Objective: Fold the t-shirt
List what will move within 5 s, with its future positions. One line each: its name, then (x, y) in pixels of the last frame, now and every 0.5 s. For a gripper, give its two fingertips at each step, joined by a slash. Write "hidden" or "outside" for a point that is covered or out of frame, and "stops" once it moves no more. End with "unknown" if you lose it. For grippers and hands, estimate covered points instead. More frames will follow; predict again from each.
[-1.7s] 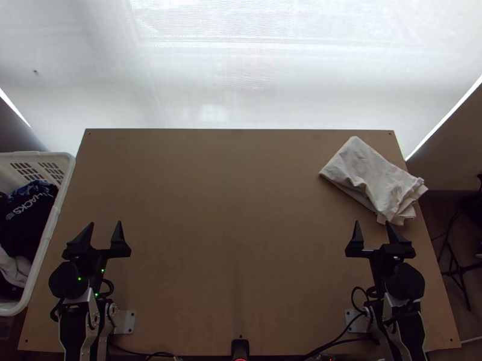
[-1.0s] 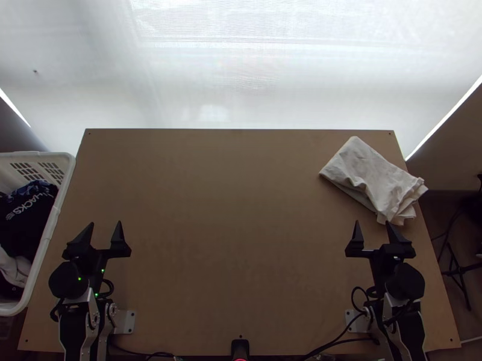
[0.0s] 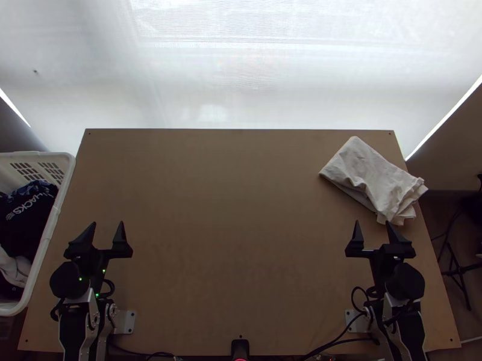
black t-shirt with blue print: (23, 218) (23, 218) (23, 218) (23, 218) (23, 218) (23, 218) (23, 218) (23, 218) (23, 218) (22, 215) (21, 209)
robot's left gripper: (101, 225)/(128, 225) (103, 224)/(130, 225) (102, 224)/(130, 225) (76, 210)/(106, 207) (43, 181)/(71, 166) outside/(11, 169) outside outside/(17, 212) (19, 239)/(39, 224) (32, 239)/(33, 238) outside
robot's right gripper: (354, 220)/(386, 221) (347, 222)/(378, 221) (349, 221)/(379, 222) (364, 212)/(397, 215) (386, 174)/(422, 180) (383, 161)/(422, 162) (355, 176)/(389, 169) (354, 189)/(386, 185) (358, 188)/(390, 186) stops

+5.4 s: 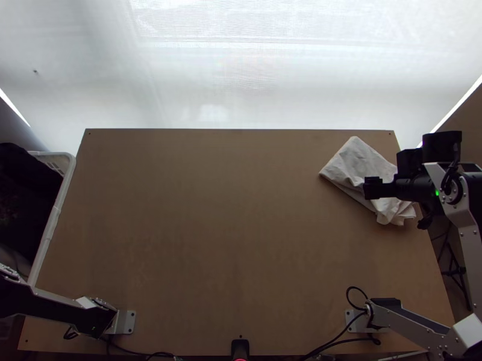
black t-shirt with blue print: (20, 203) (20, 212) (20, 220) (46, 197) (107, 183) (154, 197) (165, 197) (164, 198) (169, 202) (174, 203) (174, 203)
robot's left gripper: outside outside outside (2, 104)/(2, 103) (174, 145)/(175, 145) (263, 190)/(263, 190) (238, 153)/(262, 160) (188, 139)/(213, 141) (245, 202)/(263, 214) (221, 191)/(242, 202) (181, 175)/(205, 182)
robot's right gripper: (360, 187)/(393, 185) (360, 187)/(392, 185) (358, 182)/(391, 179) (359, 183)/(391, 180) (351, 205)/(381, 203) (347, 207)/(376, 204) (340, 205)/(370, 199) (315, 202)/(342, 190) (313, 203)/(338, 190) (294, 225)/(315, 207) (250, 244)/(264, 225)

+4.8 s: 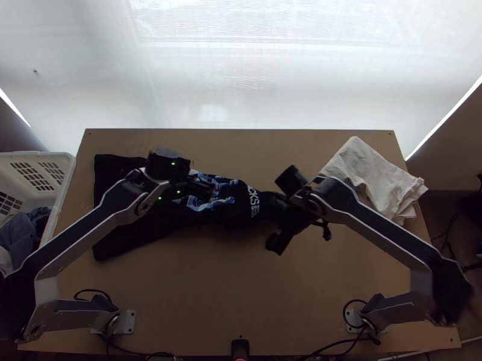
black t-shirt with blue print: (174, 203) (174, 203) (173, 200) (173, 199) (173, 200) (173, 200) (175, 199) (181, 201) (198, 190) (226, 179) (224, 180)
robot's left gripper: (193, 179)/(216, 188) (167, 171)/(192, 175) (155, 168)/(179, 171) (154, 168)/(179, 170) (153, 171)/(178, 172) (149, 171)/(174, 172) (144, 172)/(168, 172) (142, 171)/(167, 171) (141, 174)/(166, 174) stops
robot's right gripper: (264, 250)/(279, 229) (243, 227)/(258, 211) (241, 195)/(258, 181) (231, 176)/(251, 162) (240, 218)/(260, 204) (229, 219)/(246, 207) (236, 194)/(237, 194) (224, 175)/(225, 174) (271, 146)/(272, 145) (298, 131)/(317, 126) (311, 150)/(337, 147)

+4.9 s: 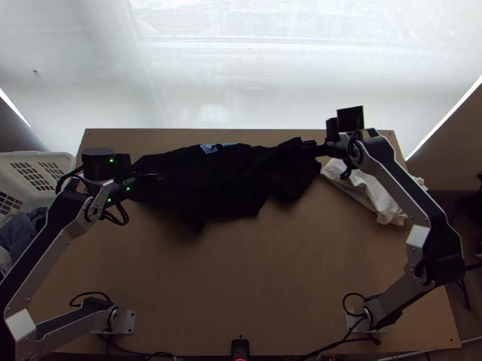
black t-shirt with blue print: (224, 180) (224, 180) (224, 180) (224, 180) (224, 180) (224, 180) (225, 180) (227, 180) (229, 181) (230, 182) (236, 173)
robot's left gripper: (143, 176)/(168, 175) (147, 175)/(172, 175) (146, 174)/(170, 174) (143, 174)/(168, 173) (143, 174)/(167, 173) (142, 173)/(166, 173) (142, 183)/(166, 182) (158, 219)/(181, 225) (180, 228)/(202, 237) (187, 226)/(197, 230) (157, 166)/(157, 166)
robot's right gripper: (305, 146)/(332, 142) (318, 160)/(336, 161) (312, 167)/(324, 167) (308, 171)/(320, 171) (311, 171)/(323, 172) (310, 172)/(316, 172) (318, 164)/(318, 164) (325, 156)/(325, 156) (329, 158)/(329, 158) (332, 159)/(333, 159) (345, 142)/(346, 142)

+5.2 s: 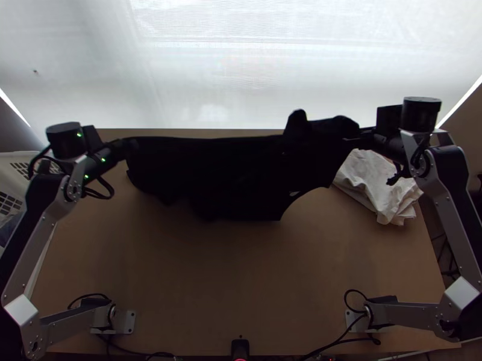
black t-shirt with blue print: (239, 168) (236, 160) (218, 196) (217, 222) (227, 242) (231, 216) (234, 200) stops
robot's left gripper: (131, 143)/(131, 143) (93, 122)/(93, 122) outside (20, 173)/(20, 173) (114, 168)/(114, 168) (137, 133)/(137, 133) (118, 131)/(139, 119) (126, 185)/(152, 186) (132, 200)/(158, 202) (129, 199)/(156, 200) (123, 200)/(150, 200)
robot's right gripper: (356, 129)/(356, 129) (377, 107)/(378, 107) outside outside (349, 163)/(350, 163) (330, 127)/(330, 127) (325, 136)/(351, 136) (323, 229)/(346, 229) (303, 261)/(322, 258) (292, 261)/(307, 257) (293, 253)/(298, 252)

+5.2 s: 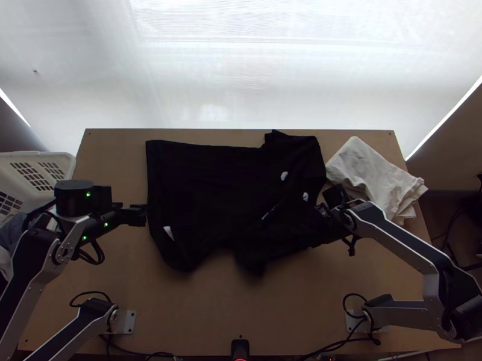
black t-shirt with blue print: (235, 200) (236, 199) (237, 198) (238, 199) (239, 199) (239, 199) (240, 199) (241, 199) (241, 199) (244, 188) (250, 168)
robot's left gripper: (123, 205)/(150, 207) (141, 229)/(164, 244) (162, 230)/(170, 254) (174, 232)/(170, 259) (175, 241)/(168, 266) (179, 230)/(174, 252) (180, 233)/(179, 241) (180, 239)/(179, 247) (188, 246)/(187, 252) (187, 216)/(187, 216) (141, 148)/(141, 148)
robot's right gripper: (301, 245)/(303, 244) (314, 231)/(315, 231) (317, 233)/(318, 233) (321, 235)/(322, 235) (322, 236)/(323, 236) (322, 236)/(322, 236) (324, 236)/(324, 236) (328, 232)/(328, 232) (329, 231)/(329, 231) (332, 223)/(333, 223) (374, 137)/(374, 137)

